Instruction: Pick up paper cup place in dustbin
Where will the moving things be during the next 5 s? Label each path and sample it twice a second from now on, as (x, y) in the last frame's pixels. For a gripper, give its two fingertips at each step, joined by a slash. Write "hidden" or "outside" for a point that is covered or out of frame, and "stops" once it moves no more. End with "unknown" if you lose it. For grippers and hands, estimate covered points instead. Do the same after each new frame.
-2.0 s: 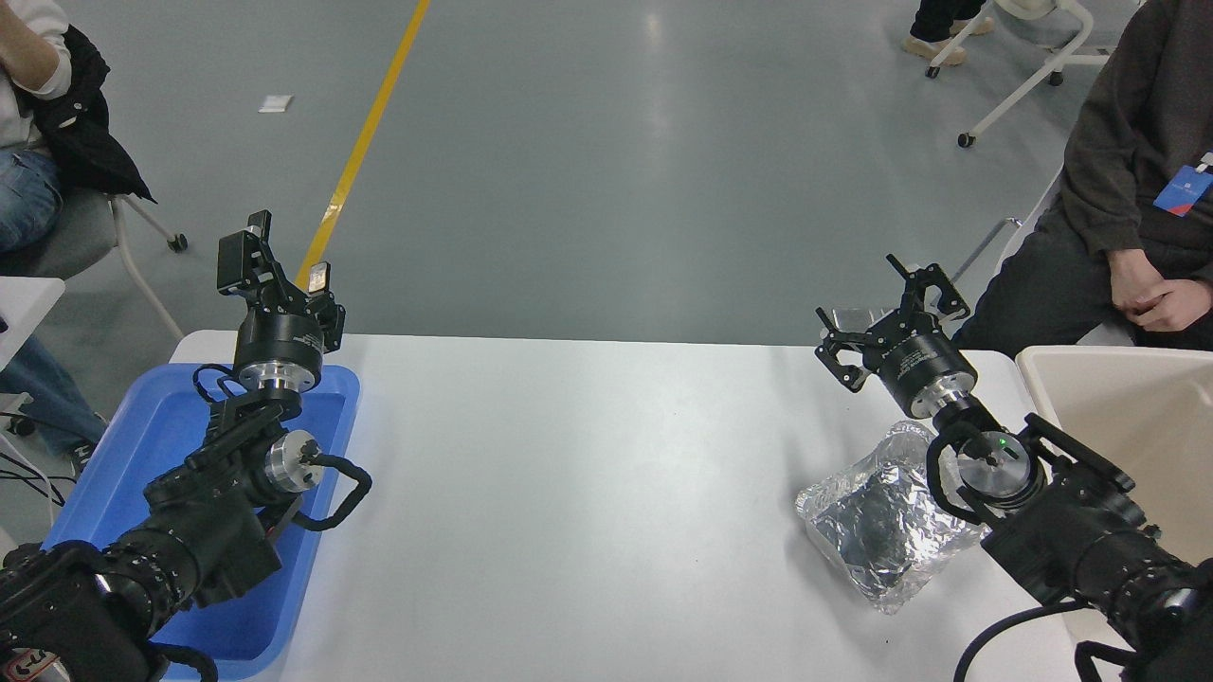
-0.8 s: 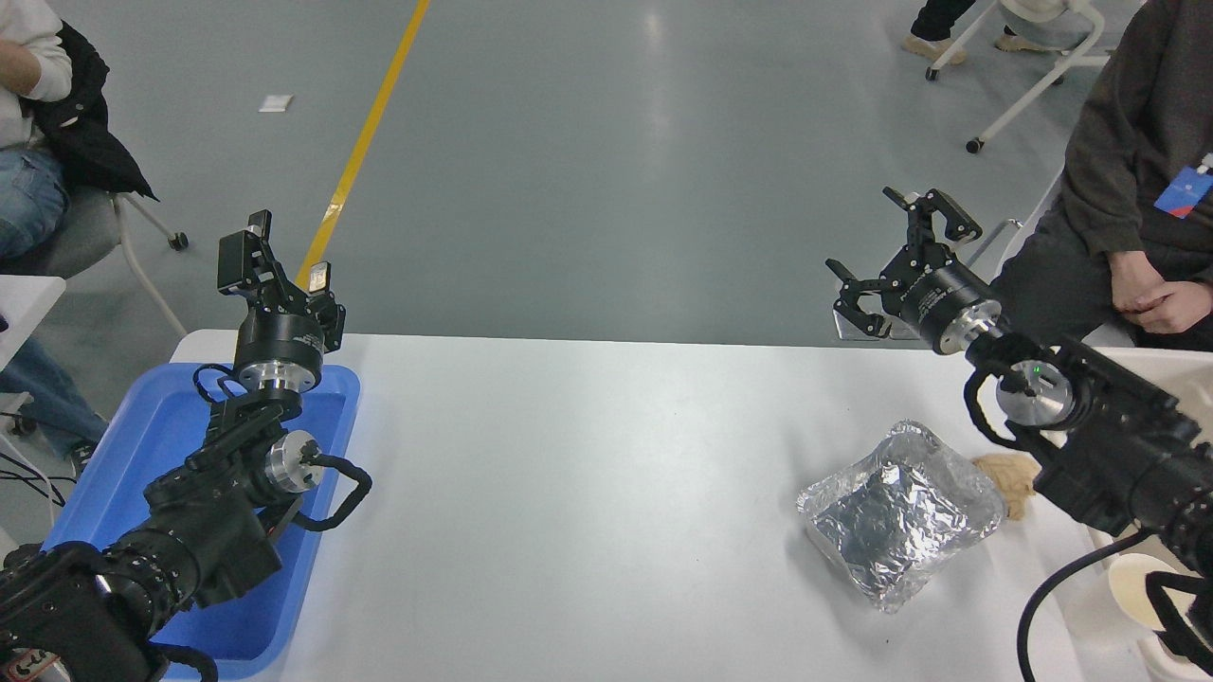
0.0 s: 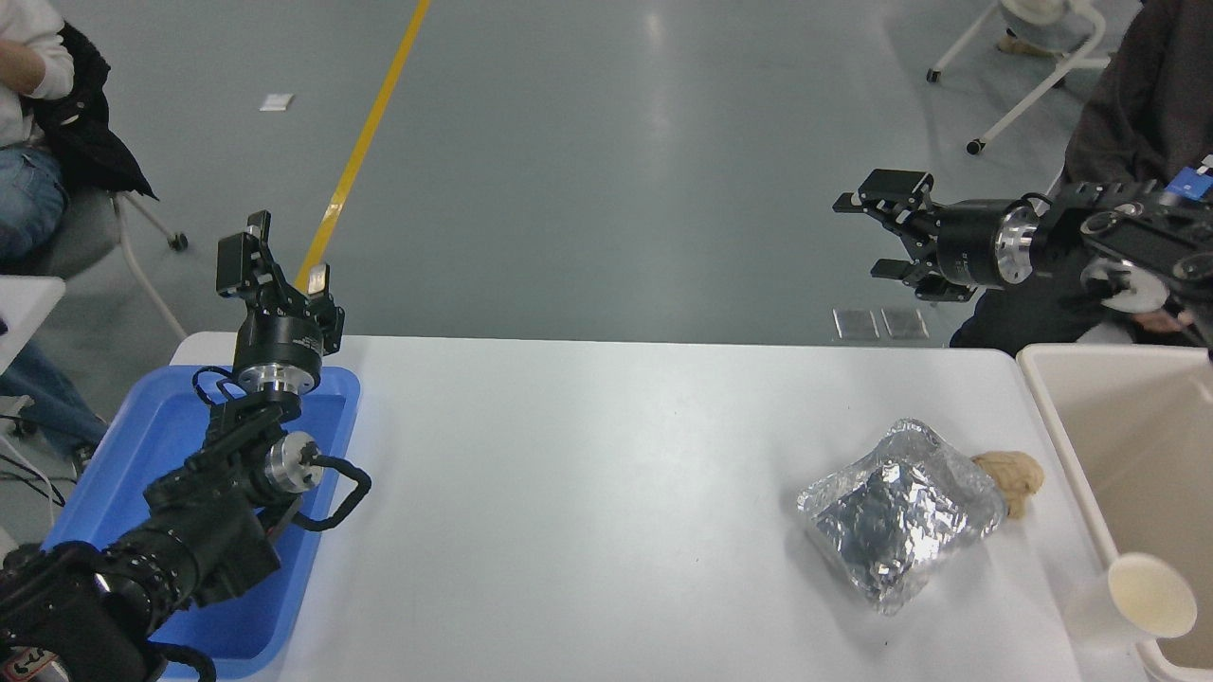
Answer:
robot's right gripper: (837, 202)/(865, 265) (888, 279)/(963, 296) (937, 341)/(1030, 331) (934, 371)/(1038, 362) (971, 405)/(1077, 397) (1132, 483)/outside (1187, 534)/outside (1182, 573)/outside (1150, 589)/outside (1159, 596)/(1193, 594) (1168, 596)/(1168, 596)

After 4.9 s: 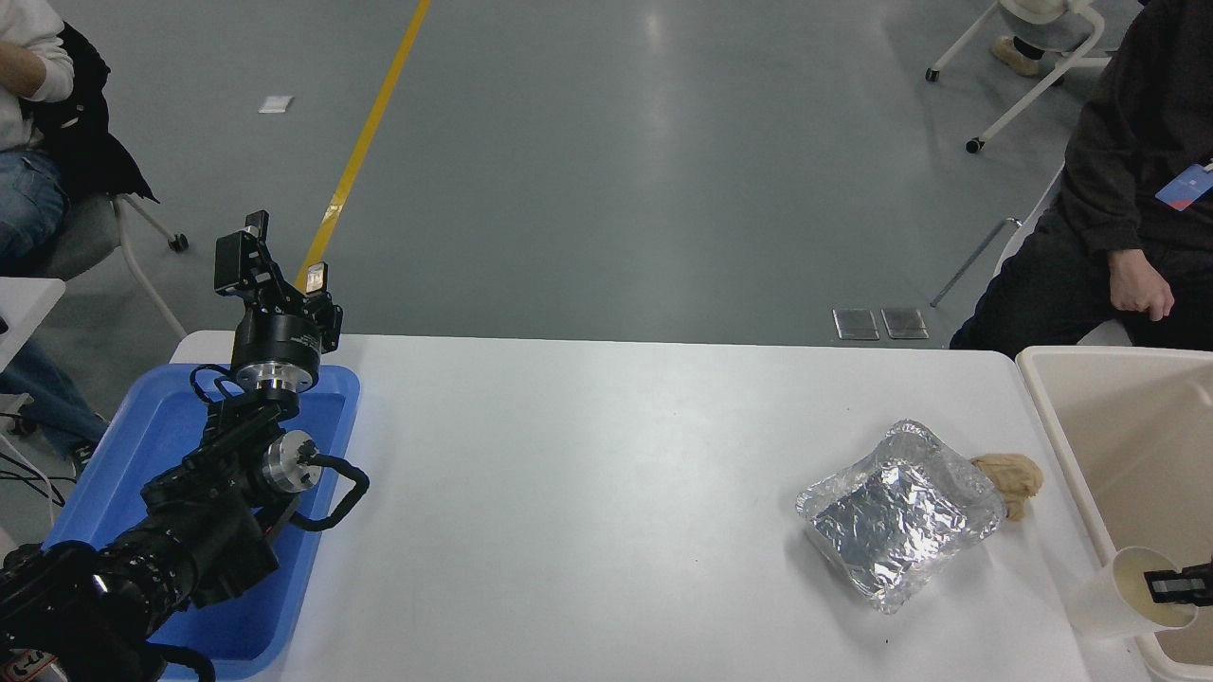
white paper cup: (1133, 593) (1152, 569) (1180, 485) (1195, 382) (1205, 369) hidden hidden hidden hidden hidden hidden
robot's right gripper: (1172, 595)/(1172, 595) (1184, 580)/(1184, 580) outside outside outside outside outside (1165, 514)/outside (1144, 507)/outside (1129, 454)/outside (1030, 428)/(1114, 426)

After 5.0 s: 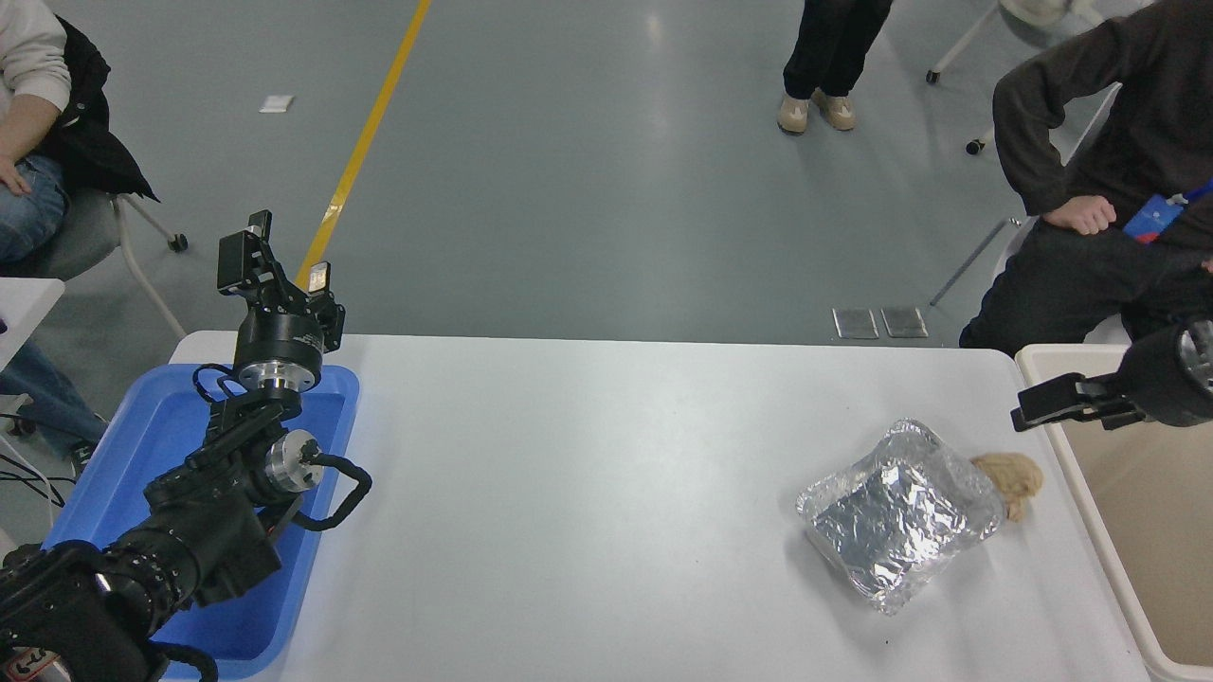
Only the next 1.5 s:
robot's right gripper: (1023, 426)/(1106, 424) (914, 381)/(1000, 376) (863, 351)/(956, 350) (795, 340)/(891, 343)

